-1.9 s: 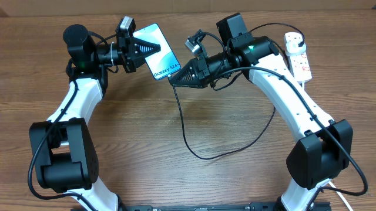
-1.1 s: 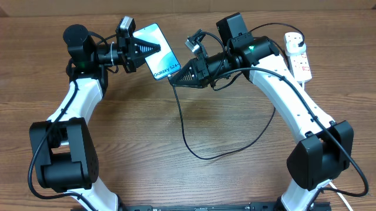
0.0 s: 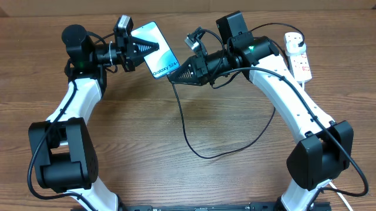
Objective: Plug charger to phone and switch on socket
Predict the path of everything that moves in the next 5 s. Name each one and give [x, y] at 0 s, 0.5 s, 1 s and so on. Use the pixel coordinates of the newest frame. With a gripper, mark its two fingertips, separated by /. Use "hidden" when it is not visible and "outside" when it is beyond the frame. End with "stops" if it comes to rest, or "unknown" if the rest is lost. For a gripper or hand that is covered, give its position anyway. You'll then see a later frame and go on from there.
Galaxy S24+ phone: [155, 50] [154, 48] [153, 46] [152, 45] [152, 44] [152, 44] [152, 45] [155, 50] [150, 50] [152, 58] [163, 73]
black charger cable plug: [170, 77] [169, 75] [169, 73] [168, 71] [168, 70] [168, 70] [169, 71] [169, 78] [164, 80] [167, 85] [178, 97]
robot's left gripper: [159, 50]/[159, 50] [158, 48]/[158, 48] [157, 45]/[157, 45] [157, 45]/[157, 45] [157, 44]/[157, 44] [157, 44]/[157, 44] [157, 43]/[157, 43] [162, 51]/[162, 51] [148, 48]/[148, 48] [153, 54]/[153, 54] [163, 73]/[163, 73]
robot's right gripper: [172, 80]/[172, 80] [171, 78]/[171, 78] [170, 73]/[170, 73] [170, 73]/[170, 73] [170, 71]/[170, 71] [170, 71]/[170, 71] [170, 70]/[170, 70] [167, 70]/[173, 74] [171, 63]/[183, 72] [207, 62]/[227, 74] [217, 68]/[241, 78]

